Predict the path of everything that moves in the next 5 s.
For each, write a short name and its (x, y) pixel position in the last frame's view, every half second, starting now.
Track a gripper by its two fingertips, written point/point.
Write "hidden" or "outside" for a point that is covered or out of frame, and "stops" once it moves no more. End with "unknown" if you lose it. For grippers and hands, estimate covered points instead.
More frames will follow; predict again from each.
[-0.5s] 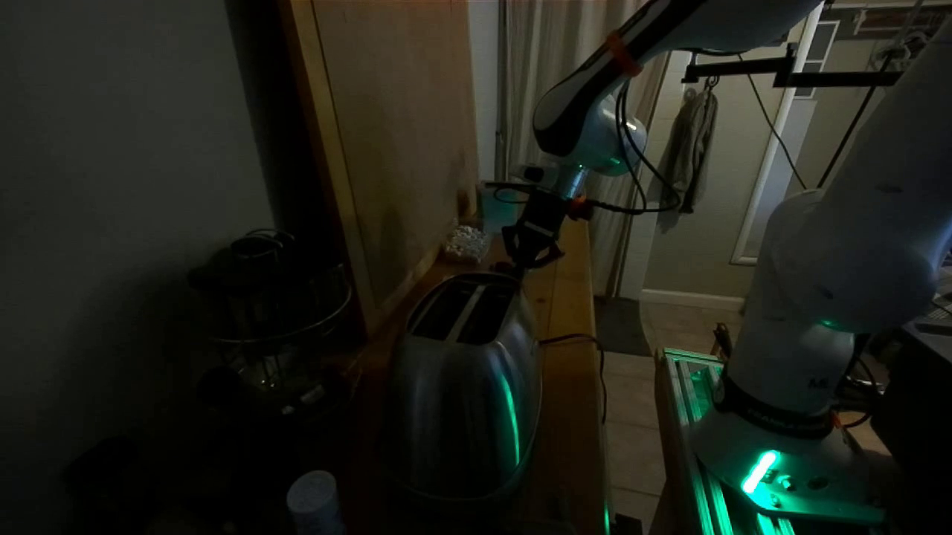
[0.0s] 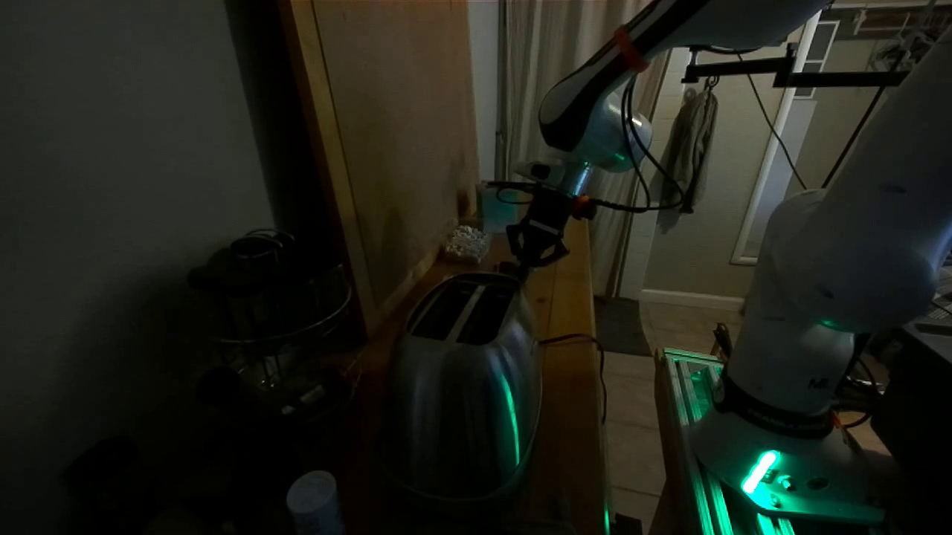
gripper: (520, 281)/(521, 281) (519, 280)/(522, 282) (509, 274)/(533, 285) (506, 274)/(533, 286) (512, 281)/(518, 284) (513, 283)/(514, 283) (509, 282)/(510, 282) (504, 281)/(506, 282) (498, 279)/(518, 292) (502, 286)/(516, 294) (508, 290)/(509, 291)

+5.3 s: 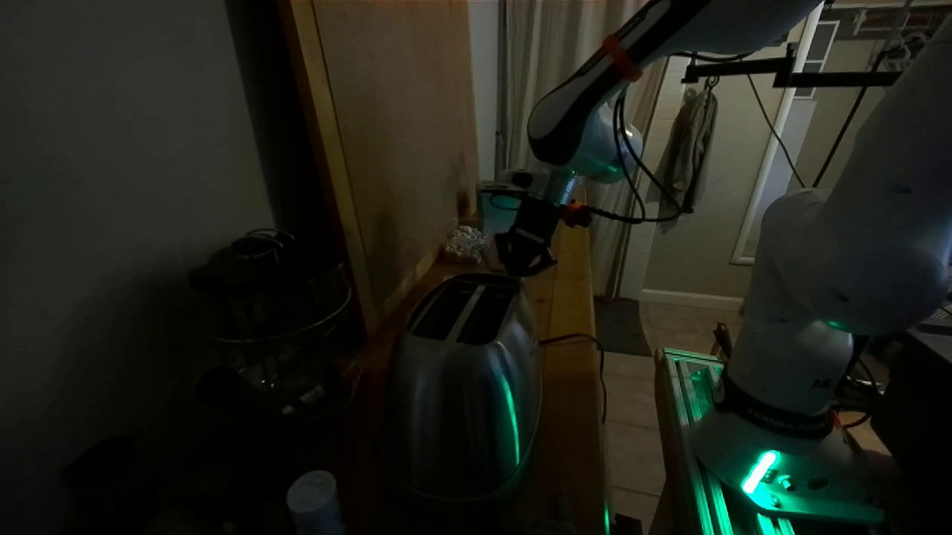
gripper: (508, 289)/(509, 290) (511, 292)/(512, 292) (511, 290)/(512, 291) (504, 285)/(505, 285) (500, 287)/(501, 287) (501, 286)/(502, 287) (506, 286)/(507, 286) (510, 283)/(511, 284) (508, 282)/(516, 286) (501, 277)/(528, 288) (503, 263)/(532, 275)

